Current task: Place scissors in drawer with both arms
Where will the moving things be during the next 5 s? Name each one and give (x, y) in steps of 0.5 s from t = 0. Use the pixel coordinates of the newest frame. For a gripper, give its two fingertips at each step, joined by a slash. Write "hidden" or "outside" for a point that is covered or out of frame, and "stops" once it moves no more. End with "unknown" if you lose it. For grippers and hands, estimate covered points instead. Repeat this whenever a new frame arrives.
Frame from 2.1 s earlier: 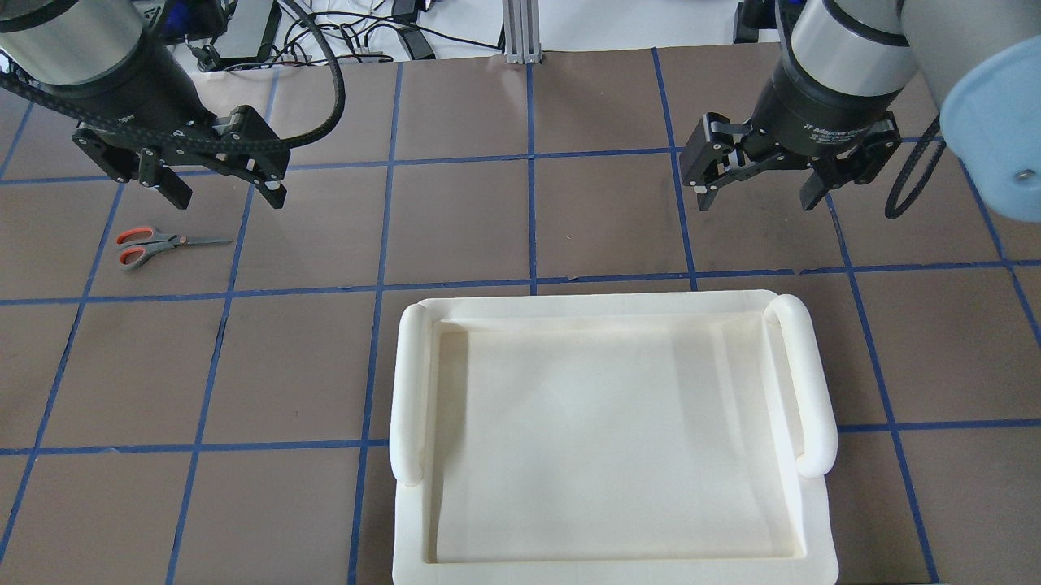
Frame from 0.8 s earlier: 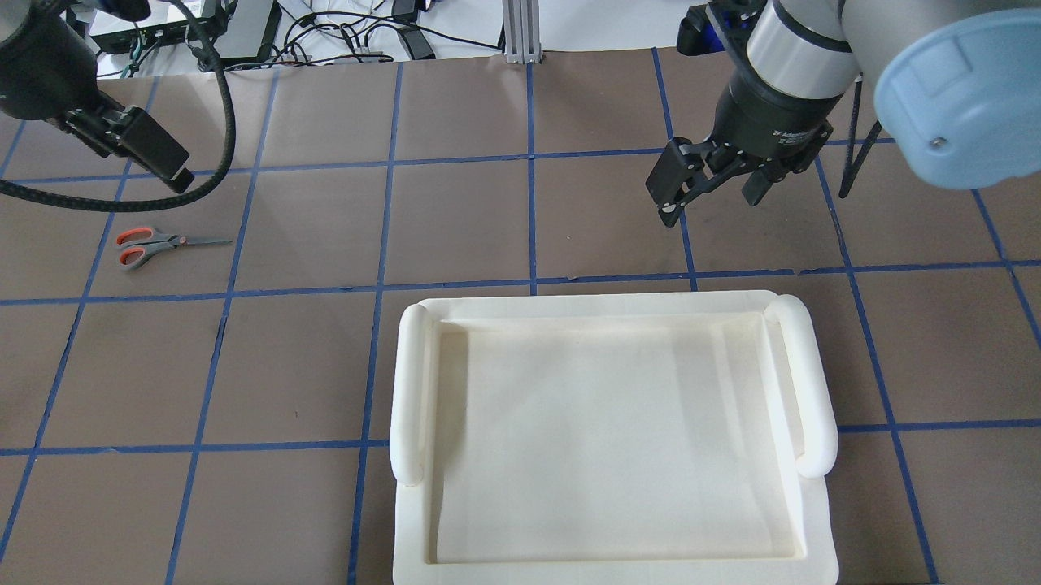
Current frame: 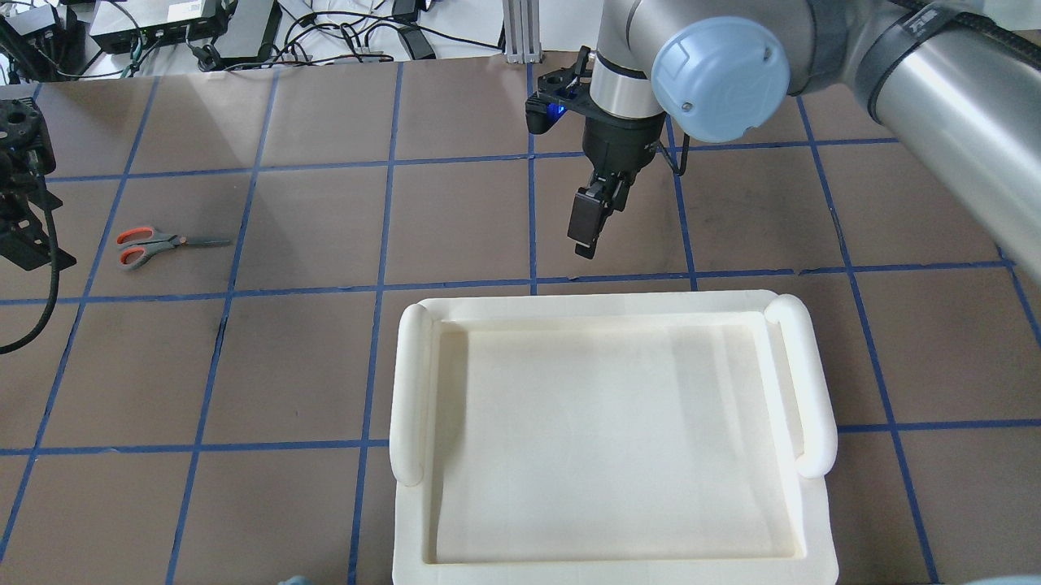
orange-handled scissors: (166, 245) (166, 245) (166, 245) (166, 245) (166, 245) (166, 245) (166, 245) (165, 243) (160, 237) (156, 230) (156, 227)
white tray-topped cabinet: (613, 440) (613, 440) (613, 440) (613, 440) (613, 440) (613, 440) (613, 440) (613, 439) (610, 436) (608, 430) (604, 407)
robot's left gripper: (56, 210)/(70, 263) (100, 220)/(92, 273) (136, 228)/(124, 276) (157, 230)/(144, 276) (168, 224)/(157, 270) (171, 225)/(160, 270) (175, 230)/(164, 272) (175, 241)/(171, 257) (170, 238)/(168, 243) (167, 232)/(166, 237) (167, 227)/(166, 233)
robot's right gripper: (587, 253)/(616, 209) (588, 268)/(604, 228) (594, 297)/(595, 262) (585, 305)/(585, 270) (576, 314)/(576, 274) (578, 321)/(573, 282) (577, 325)/(573, 287) (580, 333)/(576, 297) (579, 330)/(575, 301) (572, 316)/(569, 286) (566, 293)/(563, 263)

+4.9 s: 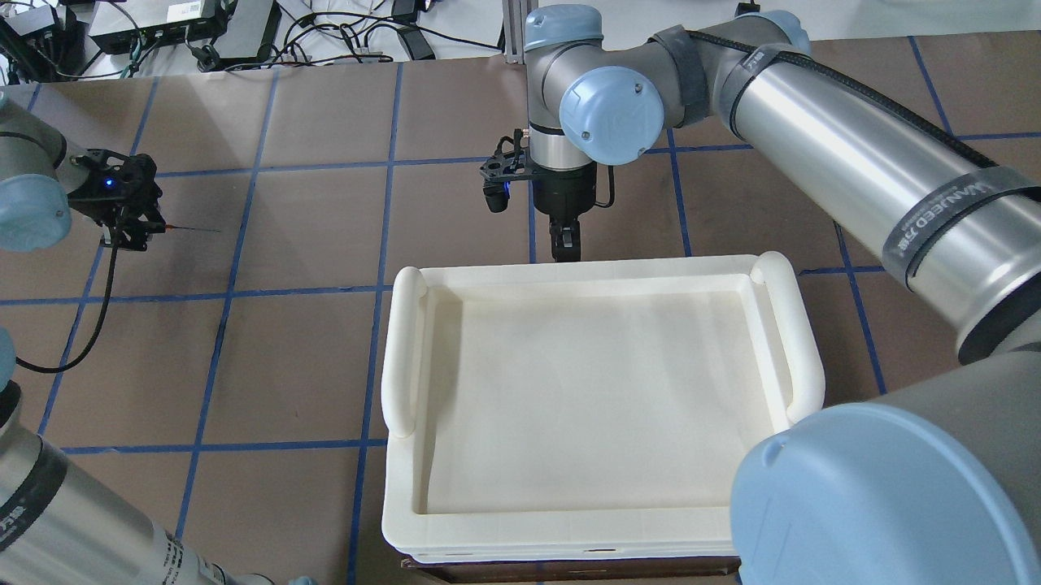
orange-handled scissors: (156, 228) (156, 225) (159, 220) (163, 215) (166, 211) (164, 209) (163, 201) (189, 188) (244, 171) (364, 173) (488, 208)
white tray-topped cabinet: (603, 406) (608, 409) (610, 419) (612, 430) (613, 440) stops
robot's left gripper: (167, 229)/(165, 234) (167, 226)/(166, 232) (179, 219)/(177, 224) (179, 216)/(177, 221) (178, 215)/(176, 220) (177, 215)/(175, 220) (172, 207)/(170, 213) (190, 197)/(188, 202) (248, 180)/(247, 186) (377, 175)/(378, 182) (501, 213)/(503, 220)
robot's right gripper: (567, 298)/(564, 267) (566, 282)/(564, 252) (563, 257)/(560, 226) (565, 236)/(563, 206) (569, 222)/(567, 191) (566, 211)/(562, 179) (570, 203)/(566, 171) (581, 187)/(579, 152) (613, 145)/(625, 98) (696, 167)/(737, 119) (727, 210)/(804, 185)

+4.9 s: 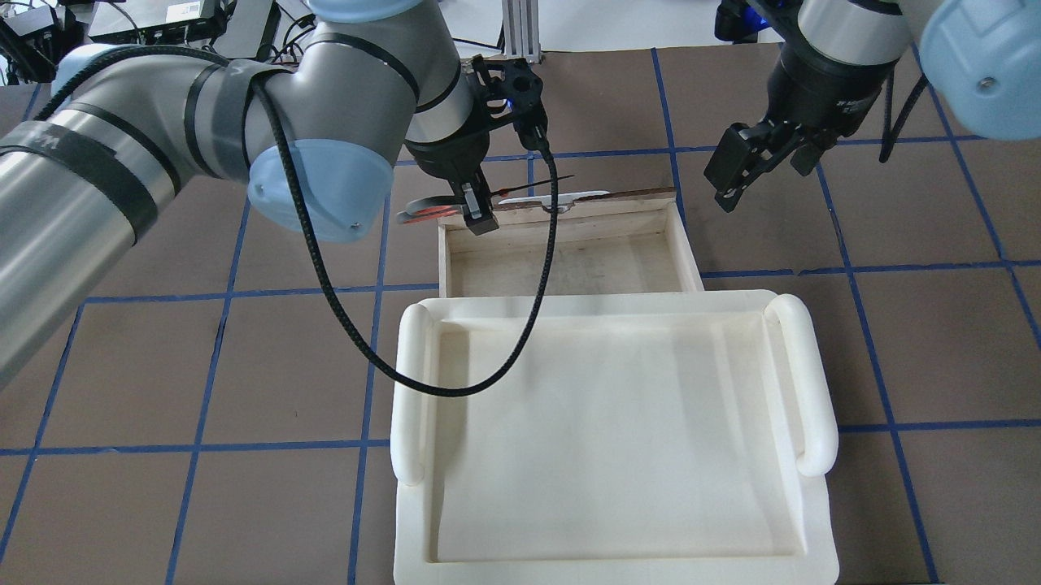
orange-handled scissors: (480, 200) (515, 233) (551, 267) (564, 279) stops
robot's left gripper: (483, 204)/(485, 211) (527, 236)/(529, 242) (542, 257)/(548, 273) (537, 230)/(559, 285) (487, 171)/(515, 227) (311, 130)/(353, 174) (185, 144)/(259, 164) (171, 179)/(257, 169) (165, 188)/(255, 173) (178, 189)/(271, 179) (186, 181)/(278, 173)
robot's right gripper: (725, 202)/(795, 170) (728, 223)/(814, 209) (730, 228)/(820, 222) (729, 192)/(822, 195) stops

